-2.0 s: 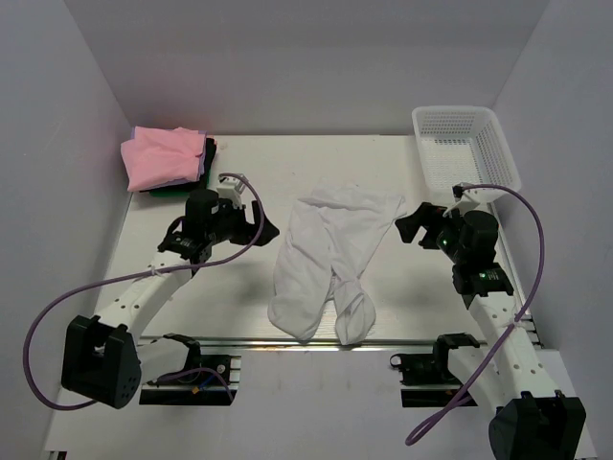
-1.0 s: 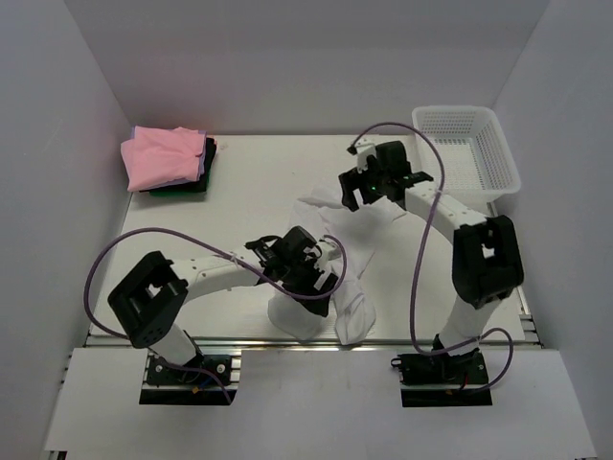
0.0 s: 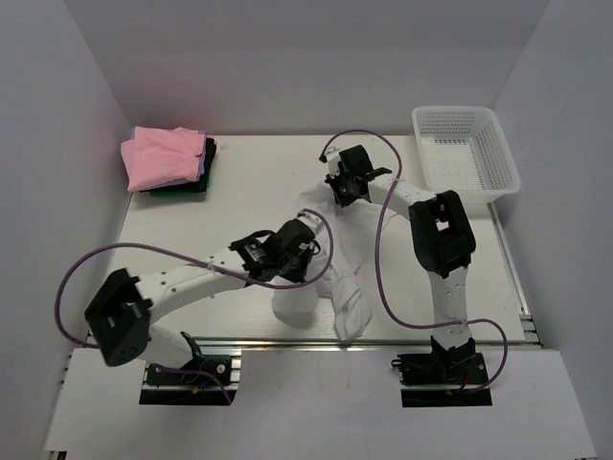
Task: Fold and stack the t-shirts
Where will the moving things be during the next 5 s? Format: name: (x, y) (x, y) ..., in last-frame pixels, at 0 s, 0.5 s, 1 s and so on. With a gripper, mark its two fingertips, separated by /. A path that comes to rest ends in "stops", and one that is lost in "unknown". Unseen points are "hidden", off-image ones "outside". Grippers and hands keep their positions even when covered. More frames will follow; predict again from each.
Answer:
white t-shirt: (332, 251) (323, 219) (320, 185) (321, 209) (314, 239) (314, 238) stops
robot's left gripper: (305, 272)/(305, 272) (250, 217)/(250, 217) (214, 161)/(214, 161) (218, 142)/(218, 142) (240, 192)/(255, 195) (230, 185)/(261, 184) (231, 232)/(261, 229) (233, 287)/(260, 282) (252, 282)/(258, 281) (257, 281)/(257, 281) (255, 262)/(255, 262)
robot's right gripper: (337, 200)/(337, 200) (377, 163)/(377, 163) (412, 136)/(412, 136) (404, 147)/(404, 147) (349, 206)/(371, 200) (364, 201)/(392, 198) (391, 233)/(421, 238) (404, 256)/(425, 263) (398, 251)/(417, 257) (398, 244)/(410, 247) (398, 236)/(398, 236)

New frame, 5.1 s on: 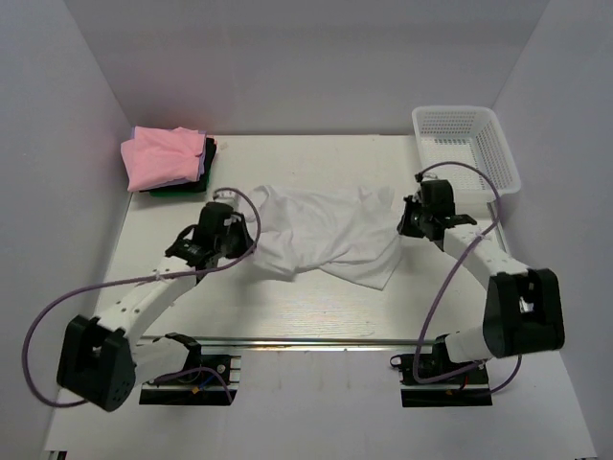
white t-shirt: (318, 235) (310, 191) (299, 181) (288, 198) (298, 244) (297, 272) (297, 278) (297, 278) (297, 275) (303, 225) (305, 225)
robot's left gripper: (254, 245)/(254, 245) (194, 135)/(194, 135) (151, 97)/(151, 97) (61, 116)/(61, 116) (150, 99)/(150, 99) (220, 167)/(246, 167) (216, 164)/(245, 161) (217, 220)/(245, 214) (223, 209)/(249, 204) (243, 167)/(267, 164) (238, 156)/(264, 153)
robot's right gripper: (399, 227)/(399, 227) (426, 163)/(426, 163) (464, 120)/(464, 120) (528, 152)/(528, 152) (467, 143)/(467, 143) (376, 188)/(396, 188) (365, 178)/(389, 177) (355, 209)/(378, 207) (355, 200)/(378, 203) (366, 169)/(389, 173) (359, 170)/(384, 168)

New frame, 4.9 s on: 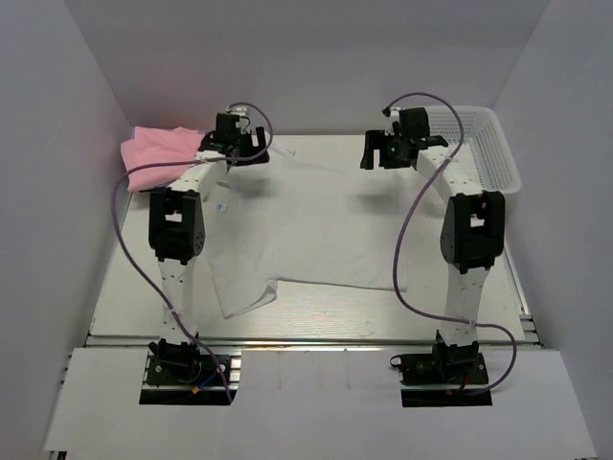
white t-shirt: (305, 225) (305, 225) (305, 225) (305, 225) (305, 222) (305, 215) (305, 205) (305, 202) (305, 202) (305, 212) (304, 255)
robot's left gripper: (243, 160)/(268, 157) (222, 264)/(248, 252) (218, 315)/(240, 300) (230, 309)/(230, 309) (238, 285)/(238, 285) (249, 226)/(249, 226) (248, 178)/(248, 178) (239, 174)/(259, 168) (237, 184)/(262, 178) (236, 227)/(260, 220) (225, 273)/(250, 263)
robot's right gripper: (361, 166)/(385, 164) (376, 239)/(403, 243) (387, 264)/(415, 271) (387, 271)/(415, 279) (396, 282)/(396, 282) (392, 263)/(392, 263) (396, 229)/(396, 229) (386, 205)/(407, 210) (365, 206)/(389, 209) (363, 228)/(386, 232) (366, 275)/(391, 279)

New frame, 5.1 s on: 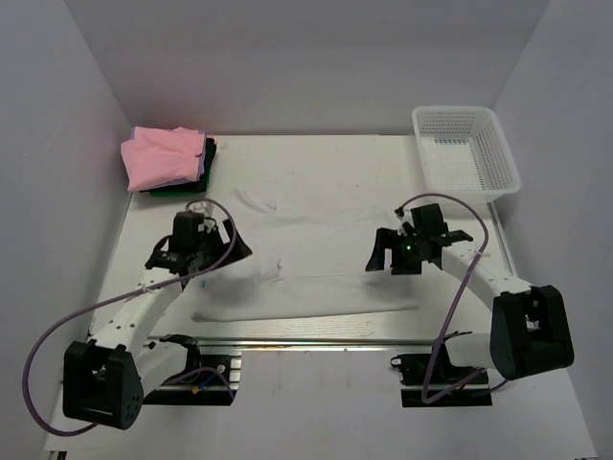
robot's left gripper: (224, 261)/(250, 251) (222, 185)/(248, 178) (237, 182)/(241, 182) (242, 186)/(242, 186) (247, 180)/(247, 180) (244, 186)/(244, 186) (240, 198)/(243, 197) (239, 186)/(258, 186) (245, 185)/(245, 185) (240, 186)/(240, 186) (229, 212)/(229, 212)
robot's right gripper: (367, 268)/(391, 272) (367, 206)/(394, 210) (369, 206)/(396, 209) (367, 203)/(393, 206) (376, 203)/(376, 203) (378, 203)/(378, 203) (385, 209)/(385, 209) (381, 210)/(381, 210) (377, 210)/(377, 210) (375, 205)/(375, 205) (384, 213)/(384, 213)

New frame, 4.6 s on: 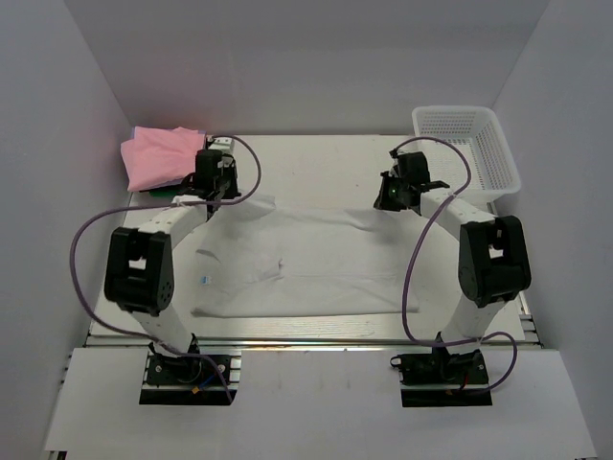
white t-shirt: (304, 261) (306, 272) (306, 276) (306, 278) (306, 278) (306, 278) (304, 256) (300, 242) (300, 238) stops
robot's left gripper: (236, 185)/(236, 185) (226, 224)/(226, 224) (226, 256)/(226, 256) (215, 294)/(233, 283) (216, 268)/(241, 254) (226, 275)/(250, 263) (242, 214)/(264, 203) (290, 155)/(307, 150) (313, 156)/(331, 154) (282, 108)/(308, 110) (246, 248)/(273, 245)
robot's right gripper: (376, 205)/(376, 205) (386, 217)/(386, 217) (390, 236)/(390, 236) (387, 261)/(399, 265) (380, 244)/(407, 250) (363, 244)/(387, 248) (352, 264)/(375, 265) (311, 313)/(325, 299) (302, 314)/(313, 293) (304, 290)/(322, 272) (319, 299)/(340, 285)

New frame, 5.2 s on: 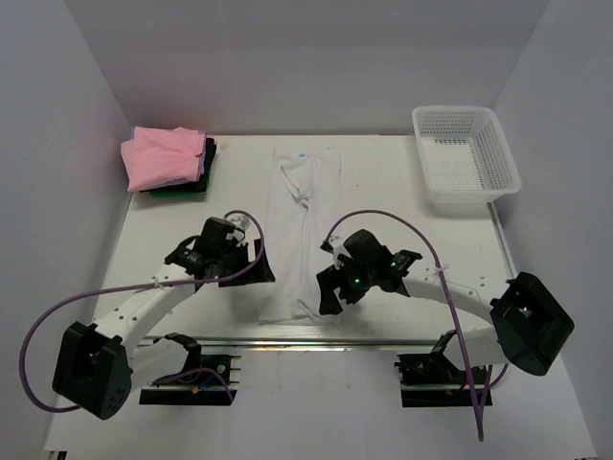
white t-shirt: (301, 237) (301, 237) (302, 236) (304, 222) (303, 210) (300, 203) (300, 199) (300, 198) (300, 198) (302, 202) (302, 218)
robot's left gripper: (247, 282)/(274, 279) (256, 325)/(272, 323) (269, 319)/(269, 319) (280, 270)/(280, 270) (276, 219)/(276, 219) (272, 203)/(272, 203) (259, 188)/(283, 181) (248, 206)/(274, 201) (252, 231)/(270, 229) (267, 234)/(267, 234) (270, 257)/(270, 257)
robot's right gripper: (320, 311)/(338, 297) (325, 326)/(341, 317) (332, 319)/(332, 319) (328, 284)/(328, 284) (334, 241)/(334, 241) (331, 207)/(331, 207) (321, 193)/(344, 191) (326, 221)/(349, 216) (317, 242)/(337, 240) (326, 247)/(329, 247) (339, 262)/(339, 262)

